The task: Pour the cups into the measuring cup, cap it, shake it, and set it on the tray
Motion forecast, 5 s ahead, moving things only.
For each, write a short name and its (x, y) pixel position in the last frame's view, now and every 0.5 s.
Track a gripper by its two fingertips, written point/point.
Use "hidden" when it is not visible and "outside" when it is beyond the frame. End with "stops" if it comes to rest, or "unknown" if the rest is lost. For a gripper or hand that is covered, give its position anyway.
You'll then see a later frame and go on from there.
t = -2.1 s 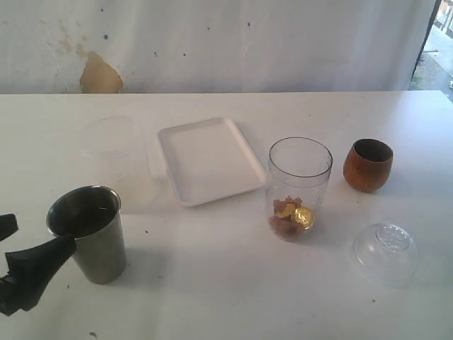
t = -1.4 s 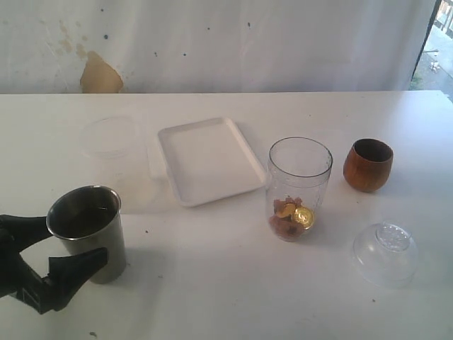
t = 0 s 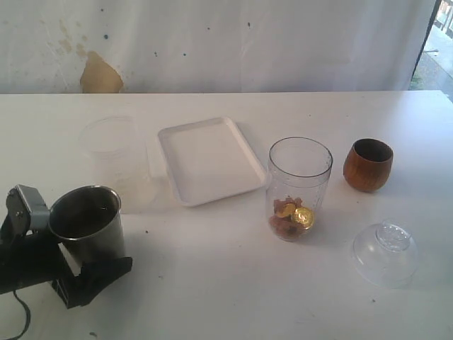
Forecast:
stainless steel cup: (88, 234) (92, 231) (96, 226) (94, 208) (111, 180) (173, 131) (223, 98) (259, 104) (267, 98) (270, 100) (272, 97)
robot's left gripper: (103, 222)/(131, 262) (108, 213)/(132, 248) (117, 223)/(132, 254) (112, 202)/(128, 236) (134, 182)/(149, 215) (201, 135)/(219, 167) (230, 98)/(252, 125) (258, 104)/(279, 133) (264, 92)/(280, 129) (266, 89)/(277, 130) (268, 77)/(278, 119)

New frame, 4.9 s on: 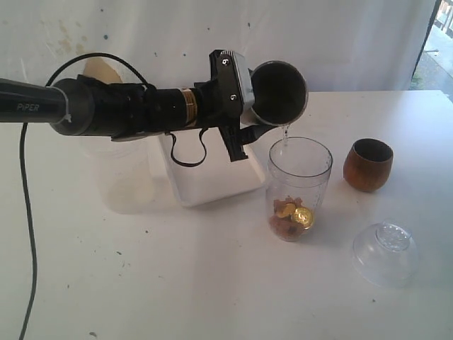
stainless steel cup: (271, 97) (276, 99) (280, 100) (280, 101) (279, 101) (272, 87) (262, 64) (253, 40) (202, 22) (141, 19) (47, 32)
robot's left gripper: (268, 80)/(277, 123) (273, 75)/(280, 119) (280, 77)/(283, 122) (281, 74)/(281, 119) (277, 70)/(276, 114) (274, 71)/(274, 116) (275, 68)/(294, 106) (245, 51)/(278, 68) (220, 43)/(255, 60) (156, 28)/(192, 44) (24, 29)/(66, 40)

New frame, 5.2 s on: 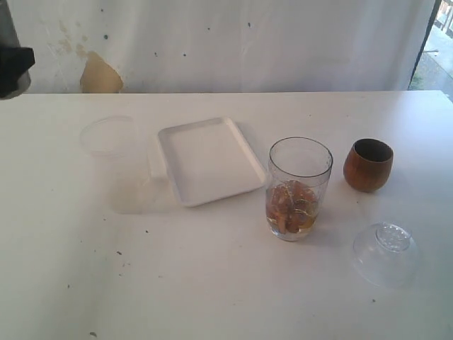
stainless steel cup: (1, 41) (3, 124) (30, 149) (39, 159) (43, 162) (45, 164) stops
robot's left gripper: outside/(32, 55) outside/(35, 129) (36, 151)/(69, 157) (49, 160)/(80, 170) (42, 156)/(81, 167) (38, 155)/(81, 165) (25, 152)/(72, 162) outside/(49, 127) outside outside outside

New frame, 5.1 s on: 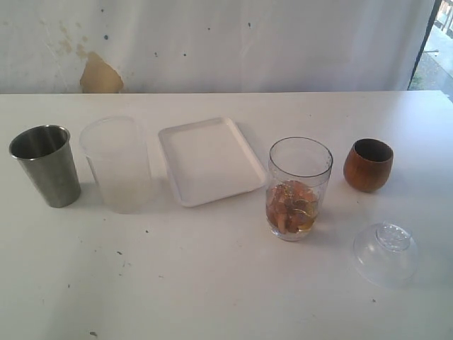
robot's right gripper: outside outside outside outside outside outside outside outside outside (380, 235)/(430, 234) (373, 230)/(412, 226)

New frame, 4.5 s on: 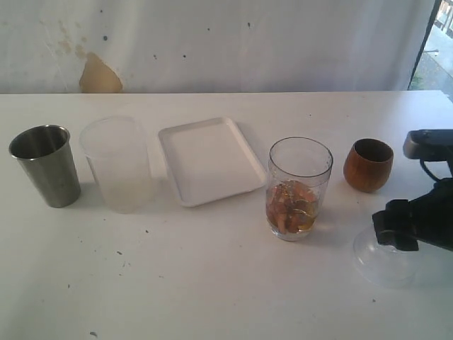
clear dome lid: (385, 254) (385, 254) (383, 254) (381, 248) (401, 213) (396, 139) (326, 131) (305, 144) (302, 147) stops
robot's right gripper: (380, 235)/(430, 234) (373, 230)/(412, 226) (375, 239)/(408, 236) (376, 236)/(405, 234) (397, 196)/(430, 194) (394, 113)/(430, 115) (318, 108)/(351, 104) (295, 128)/(326, 123) (292, 134)/(323, 129) (289, 138)/(319, 133) (288, 141)/(317, 135)

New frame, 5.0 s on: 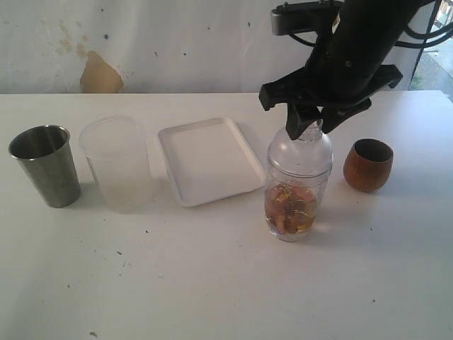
robot's right gripper: (288, 141)/(317, 135) (283, 148)/(320, 140) (283, 137)/(321, 127) (325, 78)/(367, 60) (279, 64)/(341, 49) (272, 161)/(339, 143) (272, 220)/(336, 189) (266, 209)/(330, 190) (261, 202)/(322, 189) (254, 194)/(314, 182) (263, 189)/(314, 179)

